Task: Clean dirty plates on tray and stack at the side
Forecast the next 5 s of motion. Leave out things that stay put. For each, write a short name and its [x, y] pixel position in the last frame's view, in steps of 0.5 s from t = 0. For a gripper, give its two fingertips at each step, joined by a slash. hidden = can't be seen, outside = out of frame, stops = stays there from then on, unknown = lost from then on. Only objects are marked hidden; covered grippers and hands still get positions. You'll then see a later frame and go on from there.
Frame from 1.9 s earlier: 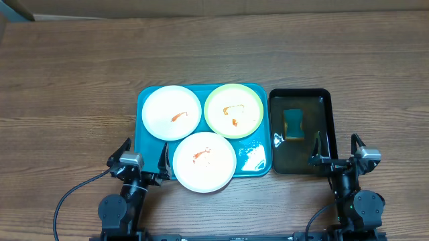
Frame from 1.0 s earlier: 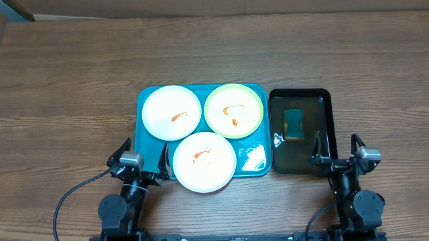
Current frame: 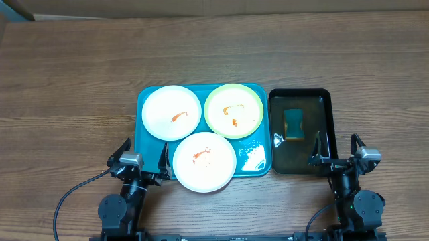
robot's left gripper: [131, 139]/[166, 144] [131, 139]/[166, 144] [131, 139]/[166, 144] [132, 144]/[166, 148] [130, 148]/[165, 149] [141, 152]/[173, 152] [152, 160]/[177, 155] [166, 164]/[179, 161] [178, 164]/[178, 164] stops
robot's right gripper: [318, 134]/[353, 136] [318, 134]/[353, 136] [318, 134]/[353, 136] [318, 134]/[351, 136] [320, 141]/[352, 148] [312, 129]/[345, 141] [301, 129]/[333, 141] [301, 129]/[333, 141] [301, 129]/[333, 141] [304, 134]/[328, 142] [296, 108]/[320, 113]

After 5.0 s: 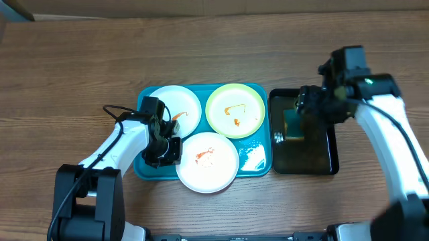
green and yellow sponge: [294, 125] [294, 125] [293, 126] [292, 129] [291, 125] [249, 134] [209, 150] [202, 157] [216, 160] [213, 161] [230, 149]
robot's right gripper: [296, 108]/[320, 113] [283, 121]/[304, 123] [286, 127]/[301, 129] [294, 132]/[295, 132] [295, 124]/[296, 124] [253, 132]/[254, 132] [200, 152]/[201, 152] [200, 157]/[200, 157] [230, 154]/[230, 154] [200, 168]/[202, 167] [234, 152]/[235, 152]

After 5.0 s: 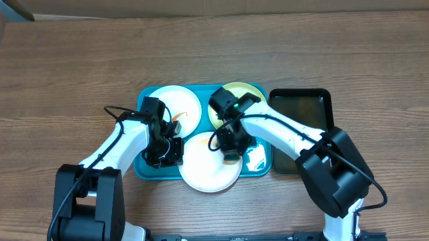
pinkish white plate: [210, 162] [209, 158] [209, 163] [197, 152] [186, 139] [191, 124] [198, 124] [200, 123] [199, 124] [198, 125] [176, 119]
green and yellow sponge: [230, 149] [225, 146] [233, 136] [282, 130] [302, 136] [299, 143] [297, 143] [296, 140] [294, 144] [293, 137] [294, 147]
robot's left gripper: [181, 164]/[181, 164] [180, 164]/[180, 164] [180, 165]/[180, 165] [169, 153]/[169, 153] [150, 138]/[150, 138] [163, 120]/[163, 120] [179, 118]/[179, 118] [178, 117]/[178, 117] [179, 119]/[180, 119] [179, 121]/[179, 121] [145, 111]/[145, 111]
robot's right gripper: [234, 152]/[235, 152] [222, 146]/[225, 146] [236, 137]/[236, 137] [294, 116]/[294, 116] [306, 136]/[306, 136] [303, 143]/[303, 143] [300, 144]/[300, 144] [299, 139]/[300, 139] [296, 144]/[296, 144] [296, 137]/[296, 137] [295, 147]/[295, 148]

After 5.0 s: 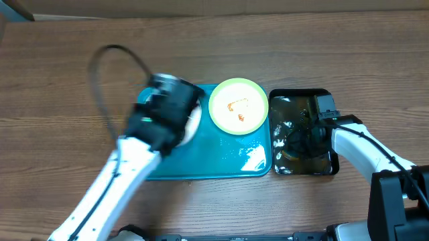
pinkish white plate: [176, 119] [122, 128] [93, 132] stops
bluish white plate: [172, 112] [172, 112] [172, 112] [172, 112] [172, 112] [174, 117] [181, 129] [188, 141] [192, 148] [193, 148] [198, 149]
green and yellow sponge: [294, 147] [293, 147] [293, 147] [293, 147] [293, 147] [293, 147] [293, 147] [293, 147] [294, 151] [265, 130] [207, 142]
robot's left gripper: [145, 111]/[145, 111] [75, 132]/[75, 132] [64, 154]/[74, 143] [109, 110]/[125, 101] [138, 93]/[159, 93] [144, 110]/[161, 110] [154, 137]/[154, 137] [157, 153]/[157, 153] [163, 152]/[164, 152] [164, 153]/[164, 153] [170, 153]/[170, 153]
robot's right gripper: [295, 147]/[295, 148] [295, 147]/[295, 148] [295, 148]/[295, 148] [294, 148]/[296, 149] [294, 148]/[296, 149] [294, 149]/[297, 150] [296, 153]/[296, 153] [297, 137]/[297, 137] [295, 151]/[295, 151] [266, 128]/[266, 128] [204, 147]/[205, 147]

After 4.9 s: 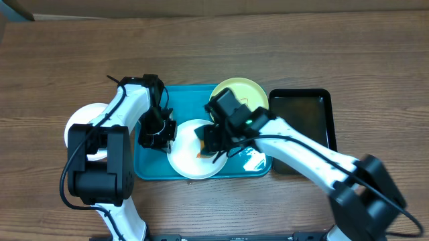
bluish white plate: [198, 149] [199, 148] [200, 147] [200, 147] [200, 147] [199, 150] [200, 151] [200, 150] [200, 150] [196, 148] [176, 133]
green and yellow sponge: [205, 142] [214, 144] [213, 140] [213, 137] [216, 138] [198, 154] [202, 153] [212, 148] [217, 144] [216, 146] [262, 137]
robot's right gripper: [209, 144]/[209, 144] [205, 159]/[205, 159] [216, 143]/[217, 143] [213, 138]/[214, 138] [219, 137]/[219, 137] [201, 159]/[201, 159] [215, 141]/[216, 141] [225, 131]/[225, 130] [217, 150]/[218, 150] [212, 145]/[212, 145] [278, 125]/[278, 125]

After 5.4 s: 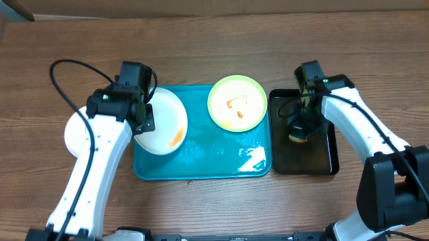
bluish white plate: [160, 121] [167, 110] [173, 100] [179, 98] [169, 129] [153, 127] [122, 124] [90, 123] [91, 128] [95, 131] [95, 131]
green and yellow sponge: [299, 130] [298, 134] [297, 139] [297, 139] [290, 133] [287, 135] [289, 138] [295, 140] stops
robot's left gripper: [131, 125]/[131, 125] [147, 104]/[147, 104] [156, 102]/[156, 102] [162, 99]/[162, 99] [143, 116]/[143, 116] [113, 132]/[113, 132] [96, 134]/[96, 134] [54, 137]/[54, 137] [56, 150]/[73, 132] [125, 99]/[155, 89] [194, 86]/[220, 89]
robot's right gripper: [302, 130]/[302, 130] [301, 140]/[302, 140] [301, 140]/[301, 140] [300, 140]/[301, 140] [292, 133]/[292, 133] [284, 132]/[285, 133] [295, 130]/[295, 130] [298, 142]/[298, 142] stops

